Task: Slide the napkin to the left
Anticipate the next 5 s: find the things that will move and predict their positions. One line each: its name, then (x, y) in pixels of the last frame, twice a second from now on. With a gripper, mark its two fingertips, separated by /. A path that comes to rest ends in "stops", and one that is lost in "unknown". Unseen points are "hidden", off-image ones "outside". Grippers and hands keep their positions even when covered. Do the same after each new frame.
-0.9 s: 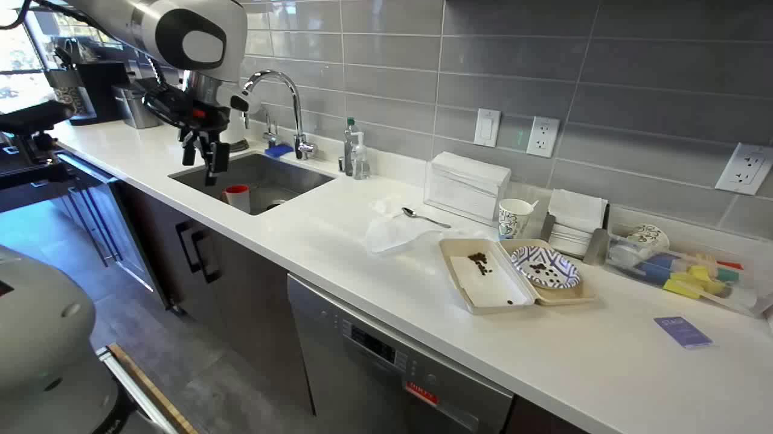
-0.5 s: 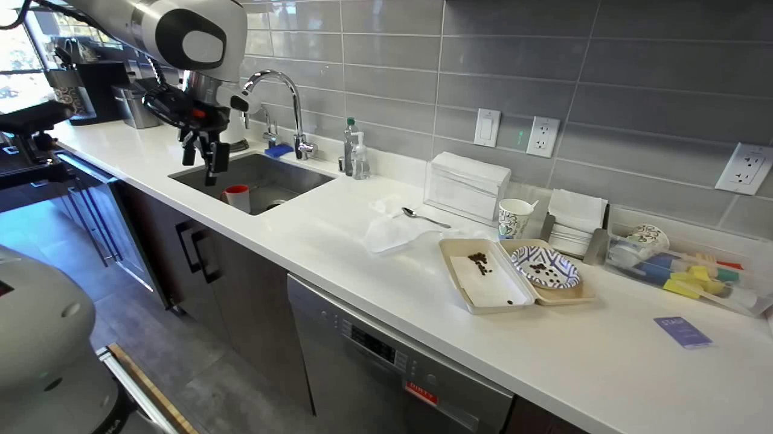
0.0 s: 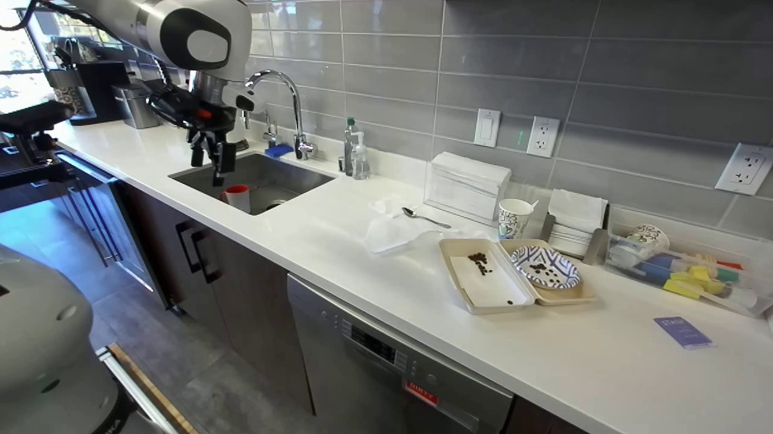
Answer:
gripper: (219, 186)/(199, 167) (276, 197)/(258, 182) (329, 216)/(309, 203) (355, 220)/(336, 206) (375, 226)/(356, 212) (376, 226)/(358, 212) (384, 230)/(367, 214) (390, 238)/(376, 223) (388, 241)/(379, 232) (386, 240)/(377, 233) (384, 237)/(383, 237)

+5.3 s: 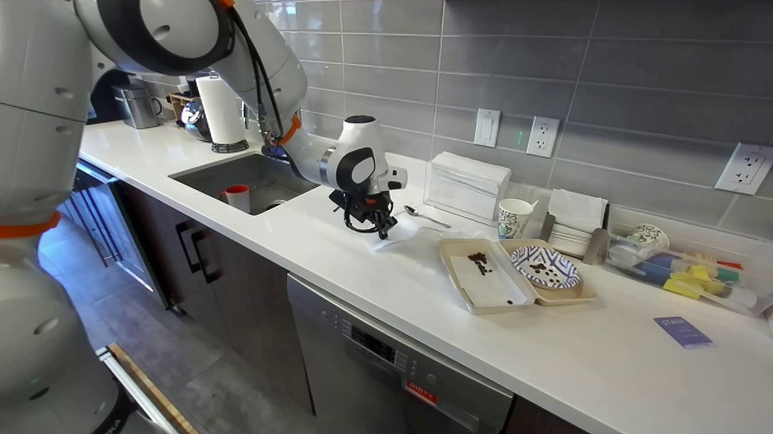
white paper napkin: (407, 230) (407, 230) (407, 228) (407, 228) (405, 228) (388, 230) (376, 231) (365, 230) (346, 228) (325, 225) (314, 224)
metal spoon: (425, 217) (425, 217) (426, 216) (426, 216) (424, 216) (409, 219) (397, 221) (386, 221) (370, 220) (353, 218) (346, 218)
gripper: (384, 237)/(384, 237) (388, 239)/(383, 235) (389, 235)/(382, 230) (389, 234)/(383, 229) (386, 232)/(386, 232) (369, 236)/(369, 236) (352, 239)/(352, 239) (347, 238)/(347, 238) (324, 232)/(324, 232) (306, 228)/(306, 228) (298, 226)/(295, 225)

